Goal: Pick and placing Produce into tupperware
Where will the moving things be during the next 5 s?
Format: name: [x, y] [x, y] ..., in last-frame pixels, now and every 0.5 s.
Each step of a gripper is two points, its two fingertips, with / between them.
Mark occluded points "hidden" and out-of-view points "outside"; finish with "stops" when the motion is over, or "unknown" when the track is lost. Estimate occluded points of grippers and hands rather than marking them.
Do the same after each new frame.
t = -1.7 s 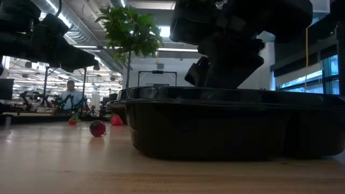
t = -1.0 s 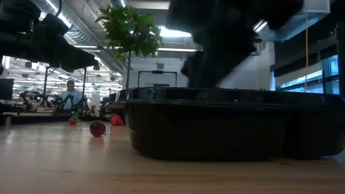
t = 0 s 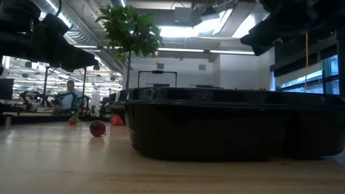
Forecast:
red cherry: [98, 129] [98, 129] [98, 129] [98, 129] [98, 129] [98, 129] [98, 129] [98, 129] [99, 127] [104, 121] [155, 51]
robot's left gripper: [98, 63]/[95, 59] [98, 63]/[94, 58] [99, 55]/[93, 44] [105, 57]/[95, 48] [119, 44]/[97, 39] [121, 102]/[98, 103] [114, 129]/[93, 136] [111, 134]/[90, 141] [103, 139]/[87, 143] [105, 134]/[98, 135] [161, 56]/[158, 53]
robot's right gripper: [251, 38]/[243, 45] [262, 58]/[256, 62] [263, 59]/[256, 62] [263, 58]/[256, 61] [263, 56]/[256, 60] [263, 59]/[257, 63] [264, 63]/[257, 67] stops

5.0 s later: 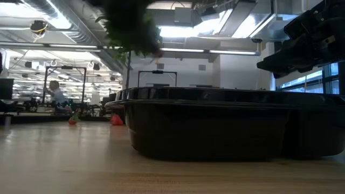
red cherry: [155, 51] [202, 35] [243, 58] hidden hidden hidden hidden hidden hidden hidden hidden
robot's left gripper: [161, 56]/[158, 53] [206, 38]/[205, 35] [256, 64]/[256, 62] [270, 89]/[270, 89] [267, 107]/[266, 108] [268, 106]/[268, 106] [268, 105]/[268, 106] [214, 75]/[210, 70] [163, 78]/[159, 75] [142, 113]/[139, 114] [136, 129]/[134, 131]
robot's right gripper: [264, 65]/[257, 69] [264, 66]/[257, 70] [267, 76]/[260, 80] [268, 82]/[262, 85] [269, 83]/[262, 87] [269, 84]/[262, 87] [269, 84]/[262, 87] [269, 84]/[262, 88] [269, 85]/[263, 89] [271, 91]/[264, 94] [271, 90]/[264, 94]

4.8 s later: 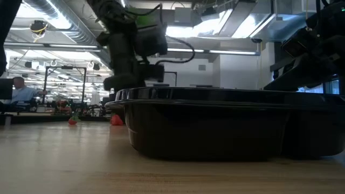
robot's left gripper: [140, 126]/[137, 127] [137, 130]/[135, 131] [140, 129]/[138, 131] [140, 130]/[139, 131] [149, 111]/[148, 110] [186, 39]/[183, 35] [202, 15]/[197, 7] [203, 98]/[197, 97] [197, 128]/[191, 130] [197, 128]/[191, 130] [198, 128]/[186, 131]

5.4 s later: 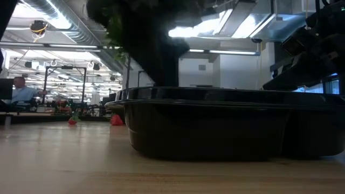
robot's left gripper: [173, 91]/[160, 88] [107, 60]/[107, 56] [14, 88]/[21, 90] outside outside outside outside outside outside outside [102, 61]/[99, 46]

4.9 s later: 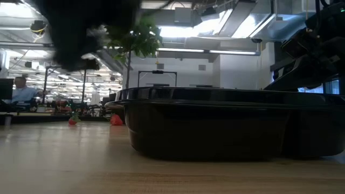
blackberry: [73, 63] [165, 71] hidden hidden hidden hidden hidden hidden hidden hidden hidden
robot's left gripper: [66, 72]/[62, 57] [190, 67]/[189, 60] [188, 108]/[187, 105] [187, 112]/[186, 109] [189, 111]/[188, 107] [178, 83]/[172, 69] [108, 41]/[103, 10] [9, 45]/[3, 13] [2, 45]/outside outside outside
robot's right gripper: [271, 92]/[264, 95] [271, 92]/[264, 95] [271, 91]/[264, 94] [271, 91]/[264, 94] [271, 91]/[264, 94] [271, 91]/[264, 94] [270, 91]/[264, 94] [269, 87]/[263, 91] [269, 87]/[263, 91] [260, 88]/[257, 91] [260, 87]/[257, 91]

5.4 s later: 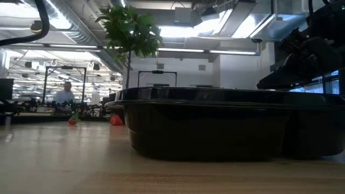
robot's left gripper: outside outside outside outside [124, 11]/[124, 10] [237, 14]/[237, 14] [248, 39]/[248, 39] [262, 82]/[262, 82] [262, 90]/[262, 90] stops

